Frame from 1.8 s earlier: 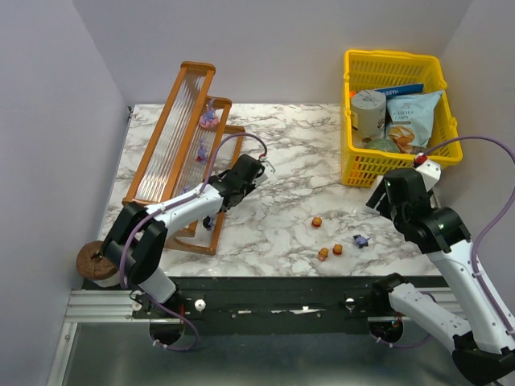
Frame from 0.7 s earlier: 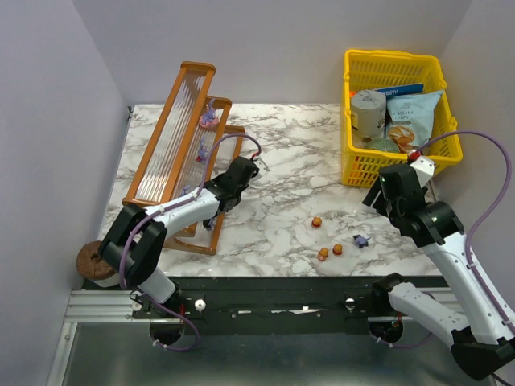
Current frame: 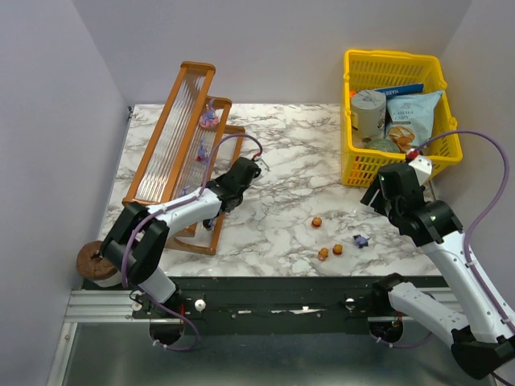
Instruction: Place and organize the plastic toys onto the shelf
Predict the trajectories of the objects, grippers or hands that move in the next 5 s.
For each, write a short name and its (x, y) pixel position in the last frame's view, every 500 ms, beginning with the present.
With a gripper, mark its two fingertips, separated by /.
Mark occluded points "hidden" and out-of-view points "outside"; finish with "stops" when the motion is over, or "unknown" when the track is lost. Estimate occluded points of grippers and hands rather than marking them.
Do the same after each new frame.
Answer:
black and purple toy figure: hidden hidden hidden (286, 246) (292, 251) (294, 252) (294, 253) (294, 253) hidden hidden (280, 249)
robot's left gripper: (224, 183)/(224, 183) (239, 184)/(239, 184) (270, 214)/(270, 214) (275, 223)/(281, 230) (265, 223)/(281, 235) (276, 244)/(289, 256) (282, 249)/(291, 259) (281, 253)/(289, 262) (278, 255)/(286, 265) (276, 251)/(284, 260) (267, 229)/(282, 243)
robot's right gripper: (369, 193)/(391, 204) (364, 194)/(386, 204) (338, 198)/(359, 204) (322, 202)/(341, 207) (291, 224)/(308, 223) (294, 238)/(309, 237) (296, 245)/(303, 244) (292, 245)/(300, 245) (289, 243)/(293, 242) (285, 243)/(288, 243) (283, 237)/(285, 237)

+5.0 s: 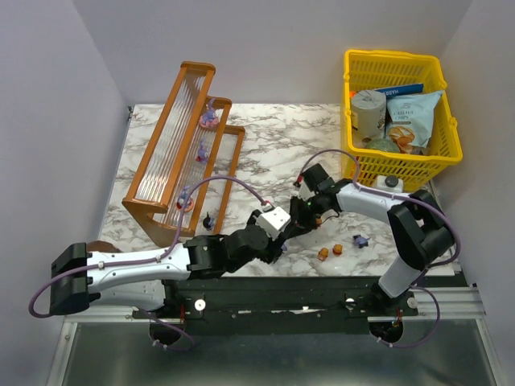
black and purple toy figure: (280, 249) (277, 251) (275, 251) (275, 250) (273, 250) (271, 249) (283, 223) (297, 220) stops
robot's left gripper: (267, 229)/(282, 243) (261, 219)/(280, 235) (253, 212)/(273, 228) (250, 210)/(270, 225) (248, 210)/(268, 225) (245, 210)/(265, 225) (251, 181)/(274, 200) (283, 185)/(286, 218) (303, 211)/(298, 236) (305, 214)/(297, 236) (306, 219)/(299, 236)
robot's right gripper: (283, 237)/(284, 237) (276, 223)/(284, 224) (272, 245)/(288, 238) (265, 247)/(282, 239) (270, 253)/(286, 247) (267, 250)/(281, 246) (283, 211)/(288, 213) (302, 223)/(297, 221) (301, 222)/(296, 222) stops

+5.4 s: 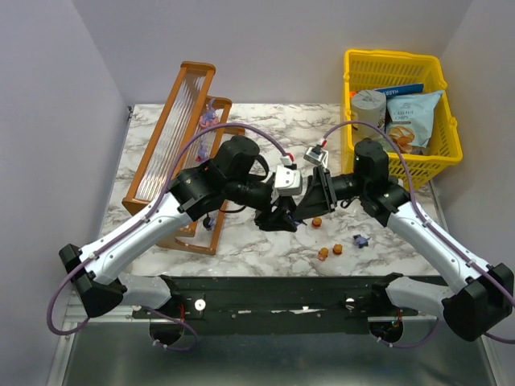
black and purple toy figure: (296, 219) (283, 193) (279, 174) (311, 179) (323, 181) (325, 187) (315, 194) (313, 194) stops
robot's left gripper: (299, 213)/(298, 230) (276, 178)/(288, 187) (268, 176)/(281, 178) (307, 178)/(319, 181) (324, 178)/(335, 180) (320, 183)/(331, 185) (307, 190)/(318, 193) (307, 191)/(317, 193) (303, 192)/(318, 195) (300, 189)/(319, 193) (300, 180)/(321, 185)
robot's right gripper: (293, 217)/(290, 220) (286, 180)/(295, 190) (320, 168)/(335, 182) (333, 181)/(352, 190) (344, 192)/(367, 197) (346, 200)/(370, 205) (345, 202)/(368, 208) (343, 204)/(366, 211) (342, 205)/(365, 213) (342, 205)/(365, 213) (345, 198)/(367, 212)

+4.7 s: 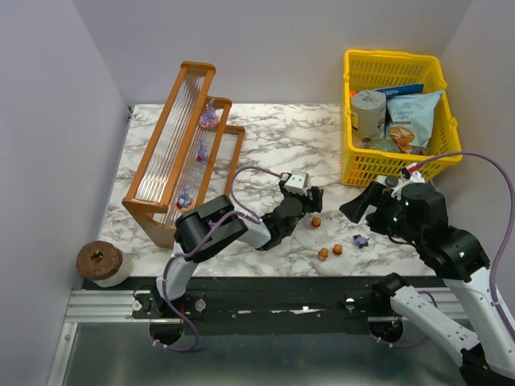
black and purple toy figure: (311, 195) (310, 195) (310, 195) (310, 195) (310, 195) (310, 195) (311, 197) (275, 192) (252, 195) (258, 185) hidden
yellow basket of groceries: (400, 119) (400, 119) (400, 119) (400, 119) (400, 119) (400, 119) (400, 119) (387, 117) (368, 119) stops
robot's left gripper: (301, 185)/(321, 190) (289, 175)/(314, 179) (257, 155)/(288, 164) (217, 132)/(251, 138) (213, 131)/(246, 137) (210, 134)/(241, 138) (207, 134)/(238, 138) (201, 133)/(233, 136) (196, 137)/(227, 139) stops
robot's right gripper: (342, 206)/(365, 216) (340, 189)/(360, 207) (311, 189)/(326, 210) (309, 184)/(319, 203) (311, 180)/(317, 196) (308, 188)/(315, 202) (309, 192)/(313, 201) (275, 187)/(281, 194) (247, 192)/(255, 196) (259, 170)/(268, 174) (247, 161)/(256, 164)

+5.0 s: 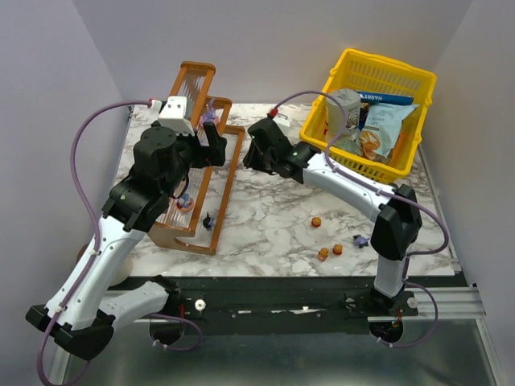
robot's right gripper: (245, 161)/(254, 164) (222, 188)/(231, 189) (216, 191)/(225, 192) (212, 187)/(220, 188) (213, 187)/(222, 189) stops

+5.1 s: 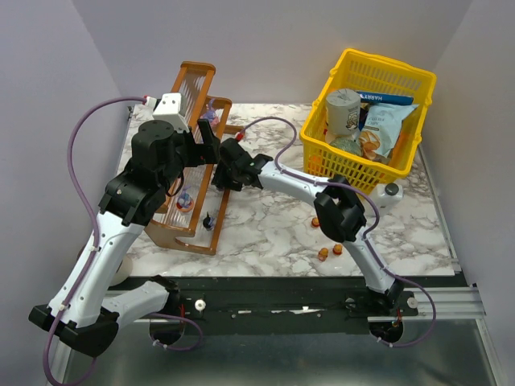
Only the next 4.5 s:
robot's right gripper: (213, 183)/(225, 187) (211, 181)/(225, 185) (213, 180)/(227, 185) (234, 177)/(237, 178) (230, 177)/(230, 177) (228, 181)/(228, 181) (227, 186)/(227, 186) (226, 187)/(226, 187) (225, 189)/(225, 189) (223, 191)/(223, 191)

